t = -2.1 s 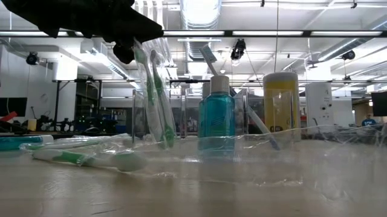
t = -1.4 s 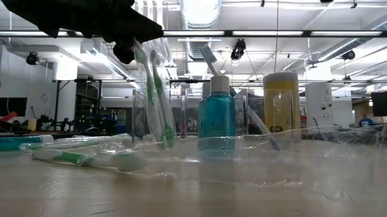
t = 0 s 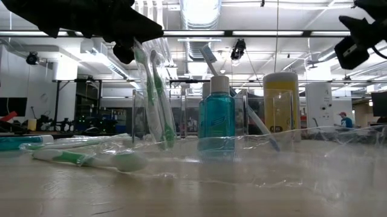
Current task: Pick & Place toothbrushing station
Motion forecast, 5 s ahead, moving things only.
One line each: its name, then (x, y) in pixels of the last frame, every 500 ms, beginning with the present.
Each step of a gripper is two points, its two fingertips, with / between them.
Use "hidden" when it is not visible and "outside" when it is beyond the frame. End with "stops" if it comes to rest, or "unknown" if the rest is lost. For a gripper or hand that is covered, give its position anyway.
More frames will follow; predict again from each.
robot's left gripper: (165, 21)/(164, 17) (165, 21)/(164, 17) (165, 21)/(164, 17) (165, 21)/(164, 17) (165, 22)/(164, 18) (166, 5)/outside outside outside (182, 8)/outside (139, 48)/(133, 30) (143, 77)/(133, 65)
robot's right gripper: (356, 2)/(342, 16) (356, 17)/(342, 29) (355, 21)/(342, 32) (354, 22)/(342, 32) stops

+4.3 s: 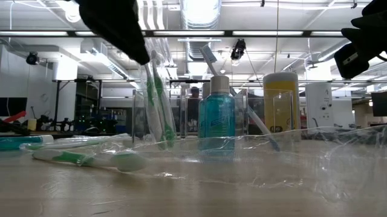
wrapped green toothbrush: (91, 160) (91, 160) (91, 160) (91, 160) (75, 162) (66, 163) (68, 162) (80, 117) (87, 48) (93, 4) (122, 10)
robot's left gripper: (152, 41)/(148, 21) (139, 68)/(129, 57) (143, 99)/(130, 91) (148, 123)/(136, 123) (147, 139)/(140, 143) (142, 144)/(142, 145) (146, 141)/(145, 141) (173, 110)/(173, 110) (215, 11)/(215, 11) outside outside

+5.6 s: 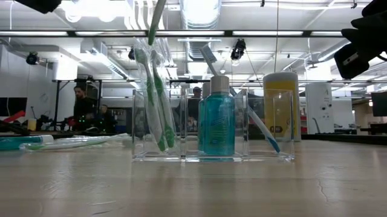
clear acrylic organizer: (213, 124) (213, 124) (214, 124) (217, 121) (221, 116) (209, 113) (194, 111) (195, 113) (197, 119) stops
wrapped green toothbrush: (157, 17) (164, 31) (167, 48) (170, 64) (170, 72) (158, 74) (144, 73) (148, 69) (156, 62) (139, 50) (131, 52)
wrapped green toothbrush: (151, 99) (151, 99) (151, 99) (151, 99) (152, 99) (140, 98) (125, 97) (122, 96) (117, 95) stops
wrapped green toothbrush: (162, 98) (162, 98) (162, 100) (163, 102) (165, 102) (154, 99) (141, 94) (139, 94) (134, 97) stops
blue mouthwash bottle: (220, 117) (220, 117) (221, 116) (225, 113) (230, 109) (222, 104) (211, 100) (206, 103) (195, 111) stops
blue mouthwash bottle: (210, 118) (210, 118) (210, 118) (212, 116) (215, 113) (205, 110) (192, 108) (192, 107) hidden hidden hidden
blue and white toothbrush: (240, 100) (240, 100) (241, 100) (241, 100) (241, 98) (237, 98) (235, 97) (241, 97) (250, 98) stops

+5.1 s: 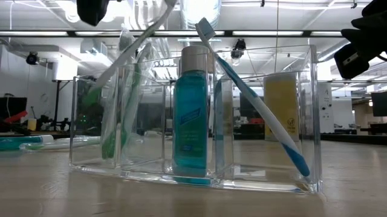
wrapped green toothbrush: (130, 53) (134, 69) (130, 83) (128, 91) stops
robot's left gripper: outside outside (175, 4)/(175, 4) (174, 6)/(177, 2) (173, 4)/outside outside outside outside outside outside (132, 41)/(139, 34)

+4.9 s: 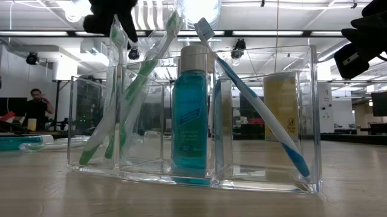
wrapped green toothbrush: (79, 143) (79, 143) (79, 143) (79, 143) (80, 144) (83, 142) (90, 138) (115, 105) (134, 59) (140, 22) (137, 10)
robot's left gripper: (129, 37)/(136, 30) (129, 81)/(139, 76) (129, 113)/(138, 109) (122, 132)/(132, 128) (127, 133)/(133, 130) (130, 134)/(130, 134) (140, 124)/(140, 124) (154, 85)/(154, 84) (160, 16)/(160, 16) outside outside

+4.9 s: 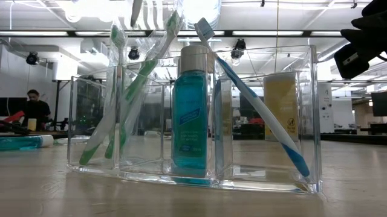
wrapped green toothbrush: (130, 89) (130, 89) (130, 89) (130, 89) (138, 87) stops
wrapped green toothbrush: (137, 10) hidden hidden (121, 45) (114, 68) (112, 80) stops
robot's left gripper: outside outside outside outside outside outside outside outside outside (144, 14)/(153, 4) (144, 49)/(150, 43)

